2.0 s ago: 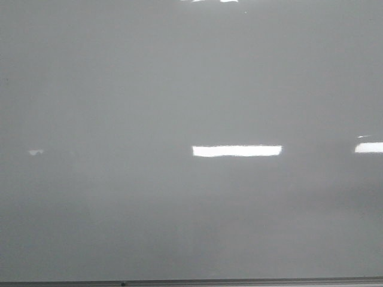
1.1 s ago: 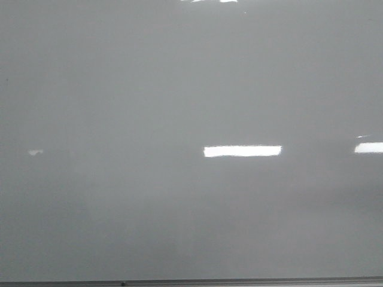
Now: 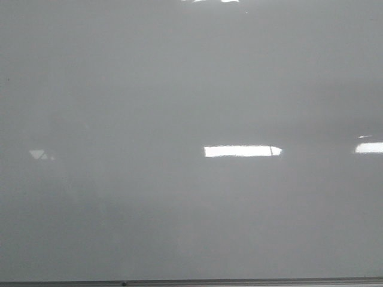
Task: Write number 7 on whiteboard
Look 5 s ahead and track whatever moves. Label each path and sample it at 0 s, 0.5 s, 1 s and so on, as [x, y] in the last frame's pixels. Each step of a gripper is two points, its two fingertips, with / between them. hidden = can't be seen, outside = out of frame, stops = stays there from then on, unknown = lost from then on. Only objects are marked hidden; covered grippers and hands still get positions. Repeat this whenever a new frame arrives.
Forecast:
whiteboard marker with taped red piece: hidden hidden hidden hidden hidden hidden hidden [7, 41] [77, 37] [115, 39] [119, 38]
left gripper: outside outside outside outside outside outside outside [13, 85]/[17, 71] [86, 92]/[96, 71] [124, 110]/[139, 82] [133, 111]/[149, 81]

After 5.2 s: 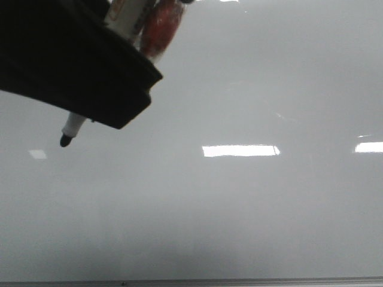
whiteboard marker with taped red piece: [121, 38] [226, 70] [157, 62] [129, 72] [157, 134] [148, 139] [75, 92] [35, 96] [49, 98] [51, 100] hidden
left gripper: [136, 112]/[153, 81] [3, 34]/[8, 16] outside outside outside outside outside [54, 177]/[61, 143] [47, 159]/[54, 125] [45, 167]/[53, 133] outside
right gripper: outside [249, 61]/[236, 45] [174, 51]/[164, 37] [141, 63]/[132, 53] [169, 124]/[160, 114] [164, 131]/[150, 118] [112, 76]/[79, 51] [90, 66]/[41, 33] [95, 56]/[51, 37] [90, 33]/[48, 31] outside

